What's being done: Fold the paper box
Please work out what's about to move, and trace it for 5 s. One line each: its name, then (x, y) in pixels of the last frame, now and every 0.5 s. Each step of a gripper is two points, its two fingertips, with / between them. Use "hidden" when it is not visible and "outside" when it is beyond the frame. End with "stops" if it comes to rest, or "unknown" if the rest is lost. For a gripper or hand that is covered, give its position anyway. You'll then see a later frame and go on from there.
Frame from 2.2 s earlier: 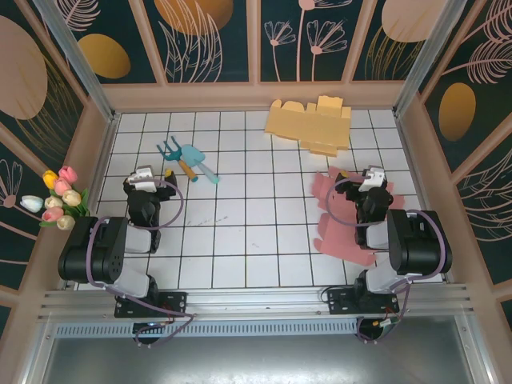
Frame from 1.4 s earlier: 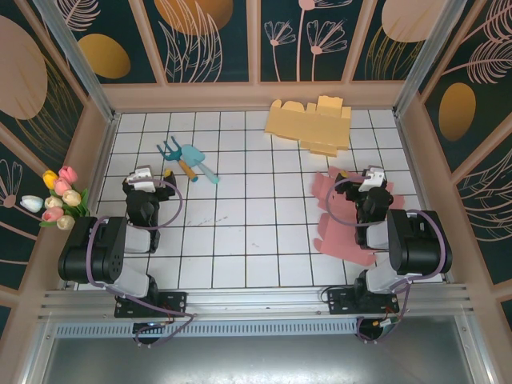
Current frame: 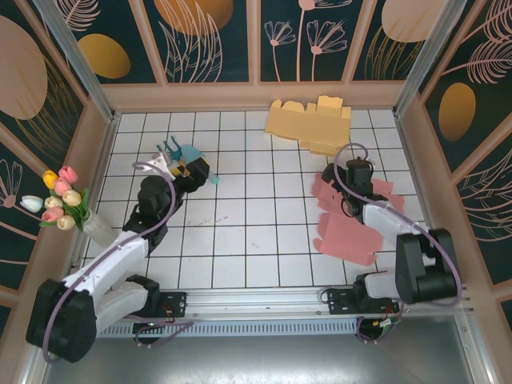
pink paper box: (355, 217) (347, 213) (335, 210) (331, 210) (332, 210) (332, 210) (327, 210) (308, 207) (262, 194) (256, 203) (261, 208)
robot's left gripper: (183, 167)/(203, 158) (200, 176)/(221, 169) (202, 181)/(222, 174) (256, 195)/(274, 192) (275, 194)/(288, 192) (280, 192)/(289, 190) (284, 191)/(290, 190) (267, 177)/(268, 177) (226, 179)/(226, 179) (219, 191)/(219, 191) (223, 193)/(224, 194)
robot's right gripper: (331, 170)/(353, 185) (310, 180)/(333, 190) (275, 192)/(299, 195) (314, 178)/(341, 186) (317, 181)/(344, 190) (317, 181)/(344, 190) (315, 182)/(341, 190) (306, 170)/(334, 175) (265, 137)/(276, 122) (272, 161)/(272, 145) (283, 168)/(283, 157)

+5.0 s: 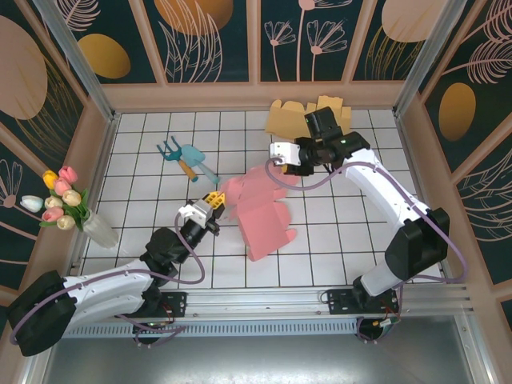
pink paper box: (261, 208) (261, 211) (262, 212) (264, 208) (274, 198) (276, 201) (278, 203) stops
robot's left gripper: (223, 193)/(224, 194) (223, 194)/(224, 194) (223, 194)/(223, 194) (221, 187)/(222, 187) (204, 172)/(214, 173) (240, 174)/(245, 174) (240, 160)/(244, 160) (255, 160)/(255, 160) (270, 162)/(270, 162) (252, 162)/(253, 162) (249, 187)/(253, 188)
robot's right gripper: (283, 168)/(283, 157) (285, 173)/(284, 165) (284, 172)/(283, 167) (283, 169)/(283, 168) (293, 162)/(293, 162) (296, 171)/(296, 170) (298, 171)/(298, 170) (298, 170)/(298, 169) (298, 172)/(298, 172) (302, 175)/(302, 174) (304, 175)/(304, 175)

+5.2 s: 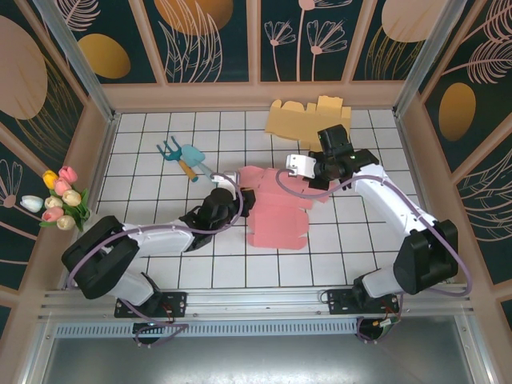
pink paper box: (281, 206) (286, 204) (287, 206) (288, 213) (290, 215) (286, 212) (278, 209) (277, 208) (279, 207) stops
robot's left gripper: (244, 189)/(252, 190) (252, 193)/(258, 193) (264, 193)/(269, 193) (234, 192)/(240, 193) (223, 199)/(229, 200) (225, 200)/(231, 201) (209, 195)/(217, 195) (211, 202)/(221, 203) (223, 199)/(233, 201) (235, 200)/(245, 204) (239, 197)/(249, 201)
robot's right gripper: (304, 174)/(304, 173) (306, 173)/(306, 172) (307, 179)/(307, 178) (307, 181)/(307, 181) (304, 180)/(304, 179) (296, 174)/(296, 173) (284, 177)/(284, 177) stops

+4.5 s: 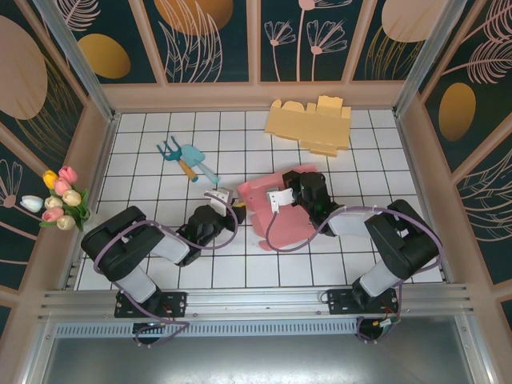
pink paper box: (281, 207) (281, 207) (280, 208) (280, 208) (281, 208) (281, 209) (280, 212) (276, 205) (267, 203) (263, 205) (263, 205)
robot's left gripper: (234, 200)/(245, 204) (239, 197)/(249, 201) (220, 199)/(232, 202) (218, 198)/(231, 201) (230, 196)/(242, 202) (239, 194)/(248, 198) (242, 196)/(249, 200) (226, 192)/(234, 196) (191, 194)/(201, 194) (203, 201)/(212, 202) (217, 201)/(225, 204)
robot's right gripper: (285, 175)/(285, 175) (285, 175)/(285, 175) (286, 175)/(286, 175) (286, 176)/(286, 175) (286, 176)/(286, 175) (287, 176)/(287, 175) (286, 179)/(285, 178) (283, 175)/(283, 175) (272, 176)/(272, 176) (271, 181)/(271, 181) (272, 181)/(272, 180)

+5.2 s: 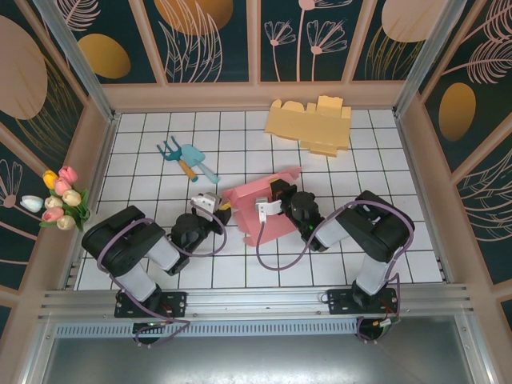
pink paper box: (263, 205) (262, 204) (263, 204) (264, 204) (265, 204) (267, 203) (270, 203) (277, 202) (279, 202) stops
robot's left gripper: (221, 200)/(230, 204) (233, 205)/(237, 208) (211, 191)/(217, 193) (206, 197)/(218, 201) (217, 191)/(226, 197) (230, 186)/(236, 193) (234, 192)/(238, 199) (244, 196)/(247, 202) (246, 193)/(252, 200) (250, 192)/(256, 198) (252, 192)/(259, 200)
robot's right gripper: (272, 181)/(272, 180) (270, 178)/(270, 178) (271, 178)/(271, 177) (272, 179)/(272, 178) (273, 178)/(273, 178) (274, 178)/(274, 177) (275, 176)/(275, 176) (279, 175)/(279, 174) (281, 174)/(281, 173) (283, 173)/(283, 173) (285, 174)/(285, 173)

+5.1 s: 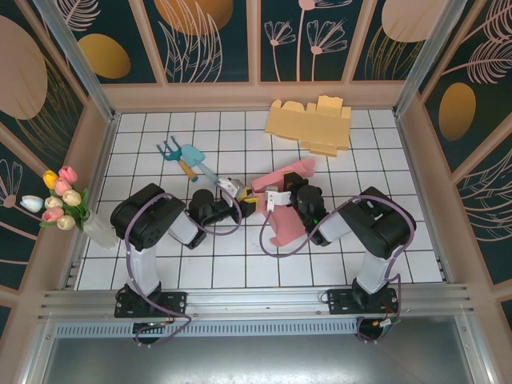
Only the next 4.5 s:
pink paper box: (282, 201) (281, 203) (279, 206) (278, 207) (277, 210) stops
robot's left gripper: (252, 193)/(259, 200) (254, 210)/(260, 218) (251, 215)/(258, 222) (240, 215)/(248, 224) (237, 209)/(245, 216) (227, 205)/(236, 213) (226, 213)/(235, 219) (233, 209)/(242, 215) (240, 210)/(248, 217) (244, 209)/(252, 216)
robot's right gripper: (286, 174)/(286, 173) (283, 175)/(283, 175) (281, 177)/(281, 177) (280, 178)/(280, 178) stops

